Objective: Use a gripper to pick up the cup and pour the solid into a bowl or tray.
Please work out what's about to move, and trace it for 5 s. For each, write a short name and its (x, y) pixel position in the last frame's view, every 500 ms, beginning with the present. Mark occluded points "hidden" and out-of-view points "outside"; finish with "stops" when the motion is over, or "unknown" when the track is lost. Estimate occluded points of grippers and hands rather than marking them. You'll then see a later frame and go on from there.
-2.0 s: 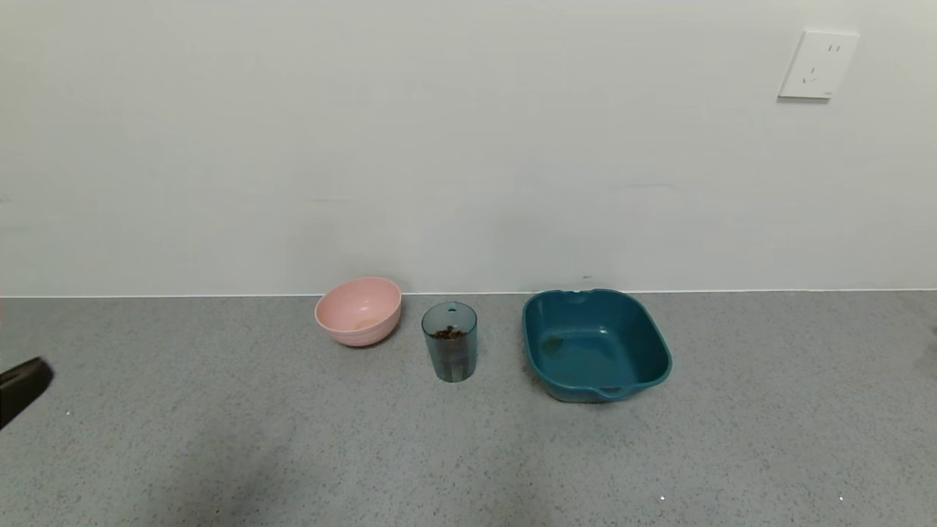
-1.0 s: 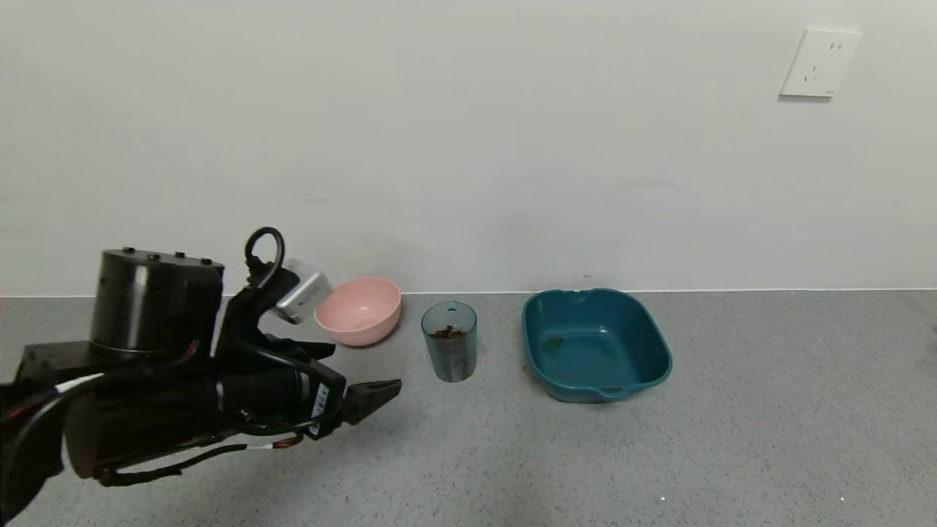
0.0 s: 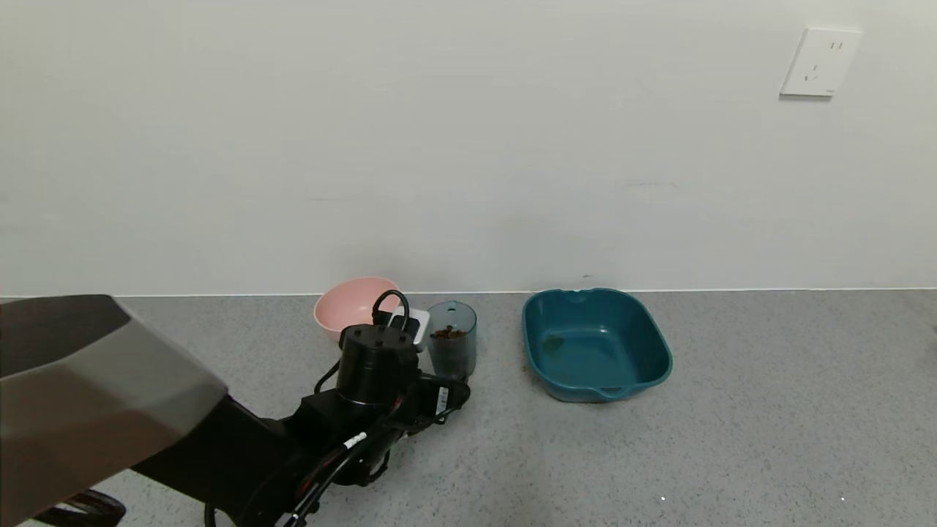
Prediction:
translucent blue cup: (451, 341) (451, 341) (451, 341) (451, 341) (451, 341) (451, 341) (452, 340) (450, 338) (438, 319) (409, 279) (357, 253)
robot's left gripper: (425, 371) (438, 363) (444, 358) (449, 347) (451, 344) (452, 344) (452, 344) (449, 343) (433, 324) (399, 285) (341, 259)

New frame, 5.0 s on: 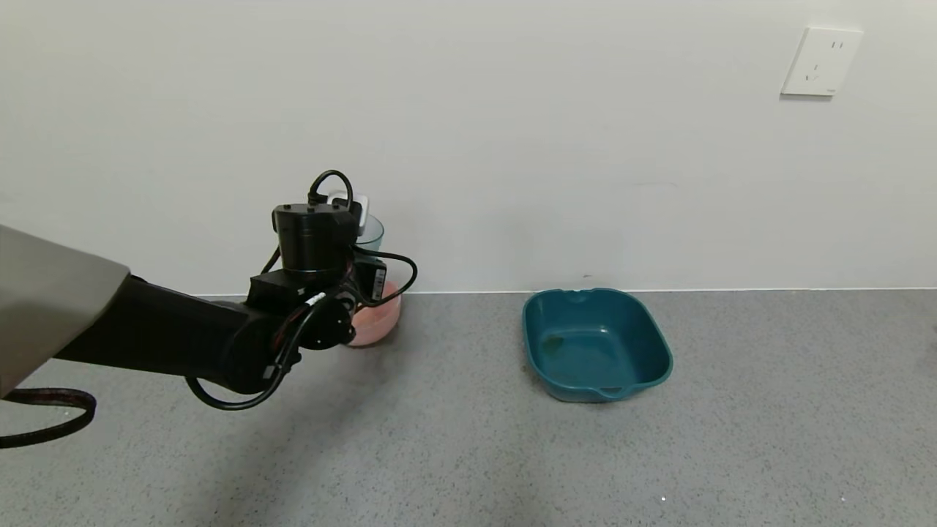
translucent blue cup: (357, 253) (312, 255) (294, 261) (295, 267) (296, 274) (301, 282) (300, 284) stops
robot's left gripper: (341, 259) (292, 259) (267, 265) (272, 272) (274, 282) (279, 291) (280, 293) (281, 292) (284, 280) stops

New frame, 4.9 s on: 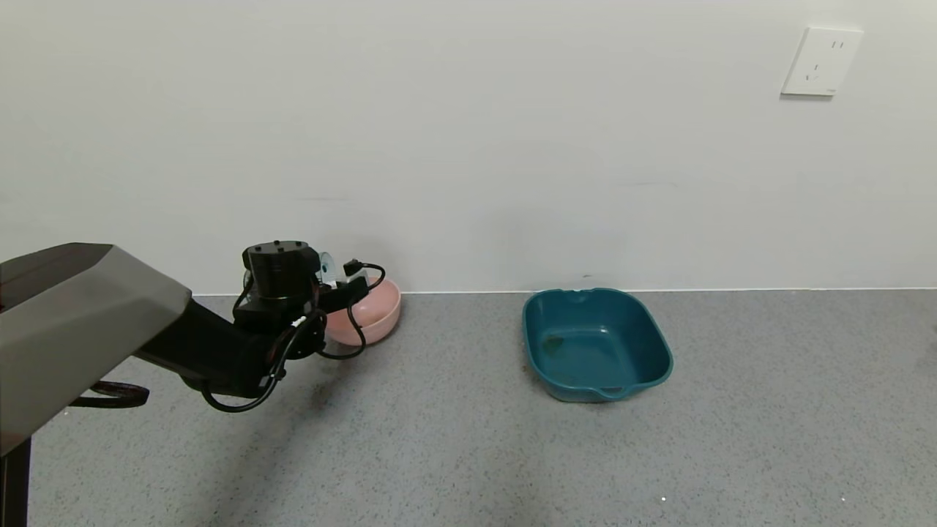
translucent blue cup: (294, 283) (292, 283) (291, 283) (291, 283) (291, 283) (289, 281) (285, 278) (278, 275) (268, 269) (258, 263) (267, 259)
robot's left gripper: (288, 282) (286, 284) (283, 285) (284, 285) (283, 284) (282, 283) (278, 275) (275, 278) (264, 273) (245, 259) (254, 270)

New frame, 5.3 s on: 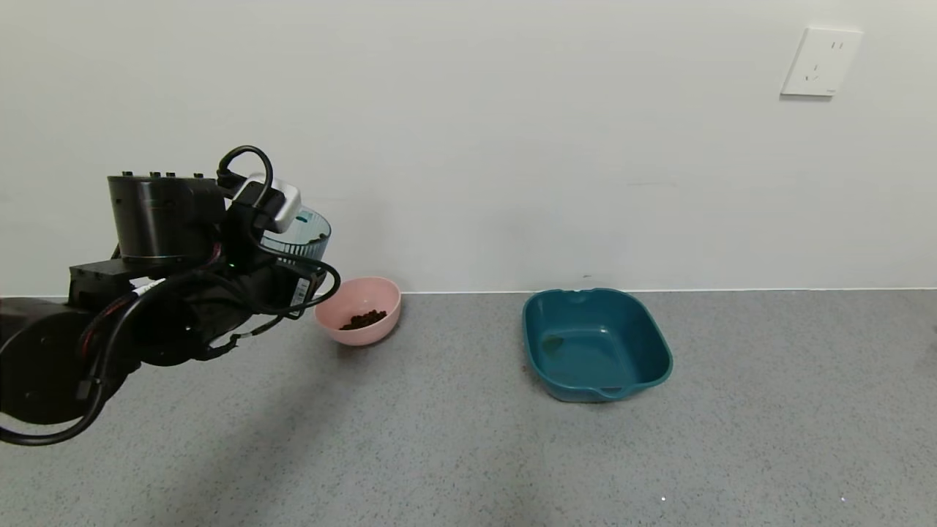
translucent blue cup: (291, 258) (305, 272) (331, 290) (347, 356) (354, 385) (359, 382) (367, 384) (371, 393) (372, 401) stops
robot's left gripper: (279, 262) (306, 278) (336, 298) (352, 366) (359, 405) (365, 384) (371, 389) (376, 392) (377, 414) stops

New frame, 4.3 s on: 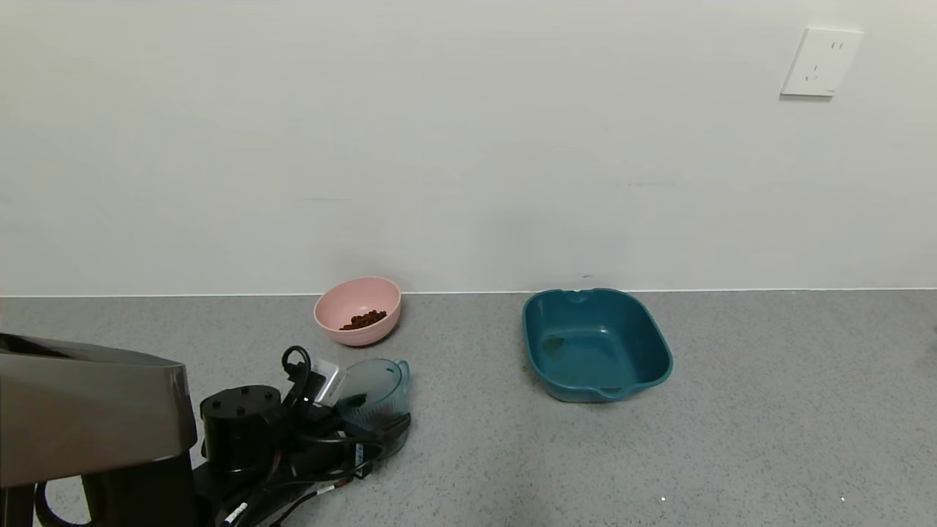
robot's left gripper: (375, 413) (372, 410) (364, 409) (339, 400) (264, 305) (120, 311) outside outside outside outside outside

